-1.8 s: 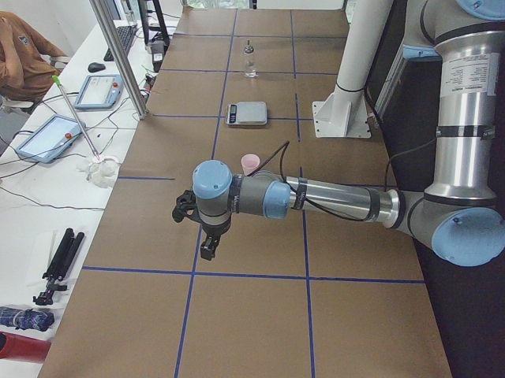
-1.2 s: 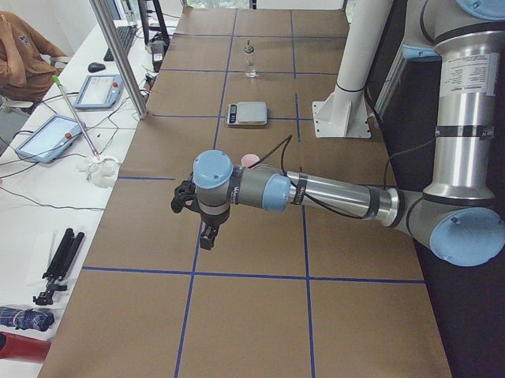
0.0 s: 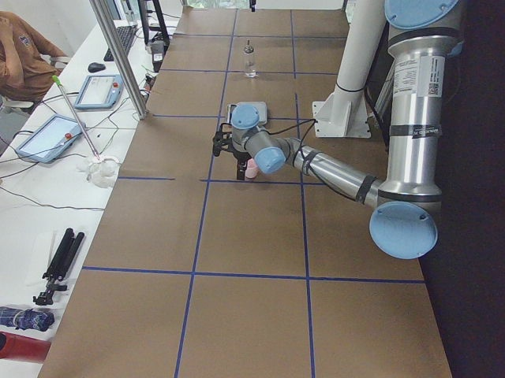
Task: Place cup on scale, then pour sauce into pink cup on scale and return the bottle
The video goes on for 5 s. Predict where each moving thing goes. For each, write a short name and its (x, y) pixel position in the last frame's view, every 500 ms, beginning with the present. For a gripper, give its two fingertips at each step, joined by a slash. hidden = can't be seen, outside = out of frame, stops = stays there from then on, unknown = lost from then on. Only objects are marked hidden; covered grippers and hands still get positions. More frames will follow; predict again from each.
pink cup: (250, 165) (250, 165) (250, 165) (250, 165) (250, 141) (250, 118) (249, 111) (249, 105) stops
robot's left gripper: (242, 178)/(245, 158) (249, 177)/(251, 158) (248, 178)/(250, 161) (251, 175)/(252, 168) (252, 159)/(252, 158) (254, 116)/(253, 115) (253, 106)/(253, 106) (252, 106)/(252, 106) (251, 107)/(250, 107) (252, 109)/(252, 102) (251, 108)/(250, 100)
robot's right gripper: (255, 13)/(254, 9) (255, 13)/(254, 10) (255, 14)/(254, 11) (255, 14)/(254, 11) (255, 14)/(254, 11) (254, 14)/(252, 11) (254, 16)/(252, 13) (255, 16)/(252, 13) (255, 16)/(252, 13) (254, 19)/(251, 17) (258, 32)/(254, 30)

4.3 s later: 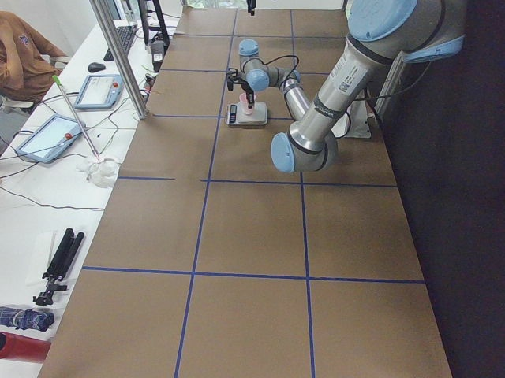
robot's left gripper: (251, 108)/(251, 104) (253, 108)/(253, 100) (247, 111)/(247, 103) (239, 118)/(238, 110) (232, 126)/(232, 118) (231, 128)/(232, 120) stops
robot's right gripper: (254, 17)/(251, 14) (254, 25)/(251, 23) (262, 39)/(257, 37) (270, 53)/(267, 50) (268, 58)/(266, 54) (263, 65)/(262, 58) (259, 70)/(258, 61) (255, 71)/(255, 62) (253, 70)/(254, 61) stops

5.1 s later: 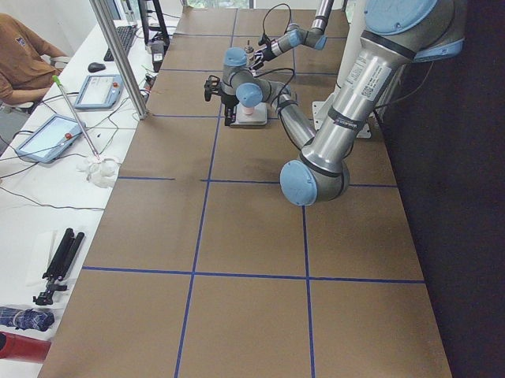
robot's left gripper: (228, 126)/(228, 118) (228, 126)/(229, 117) (229, 125)/(229, 117) (229, 125)/(229, 116) (229, 124)/(230, 115) (228, 123)/(229, 115) (228, 126)/(230, 118) (224, 133)/(228, 125) stops
robot's right gripper: (250, 70)/(252, 62) (248, 71)/(250, 63) (247, 68)/(248, 62) (246, 69)/(246, 61) (244, 73)/(243, 64) (243, 79)/(241, 68) (246, 83)/(243, 71) (249, 84)/(246, 73) (249, 80)/(244, 69) (246, 76)/(241, 66) (244, 72)/(239, 63)

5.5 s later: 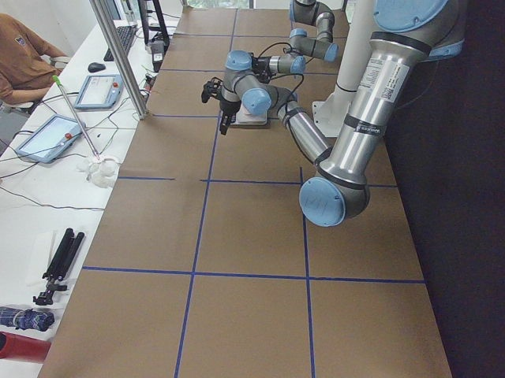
robot's right gripper: (243, 69)/(238, 61) (242, 66)/(237, 61) (241, 63)/(235, 58) (240, 61)/(235, 56) (240, 60)/(235, 53) (243, 67)/(239, 56) (245, 74)/(243, 62) (246, 77)/(246, 67) (246, 69)/(248, 63) stops

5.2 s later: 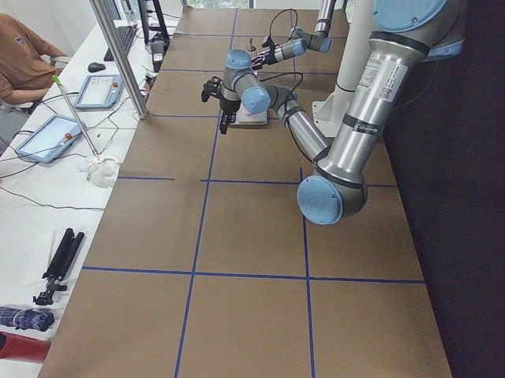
robot's left gripper: (223, 134)/(227, 125) (224, 134)/(227, 125) (223, 134)/(227, 125) (223, 135)/(227, 125) (223, 135)/(227, 125) (223, 136)/(227, 126) (223, 140)/(227, 131) (221, 143)/(226, 134) (205, 161)/(212, 151) (172, 206)/(181, 194) (166, 233)/(175, 217)
robot's right gripper: (248, 69)/(251, 63) (249, 70)/(251, 64) (249, 72)/(253, 64) (252, 73)/(256, 65) (262, 73)/(264, 64) (270, 69)/(271, 59) (276, 63)/(274, 53) (273, 56)/(270, 46) (263, 44)/(259, 35) (252, 26)/(248, 19) (249, 12)/(246, 7)

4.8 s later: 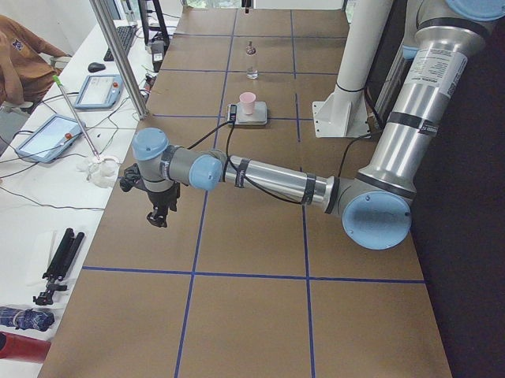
robot's left gripper: (165, 225)/(174, 211) (170, 244)/(181, 224) (195, 253)/(206, 227) (206, 249)/(217, 223) (206, 269)/(217, 243) (214, 272)/(222, 245) (213, 270)/(221, 243) (211, 267)/(219, 240) stops

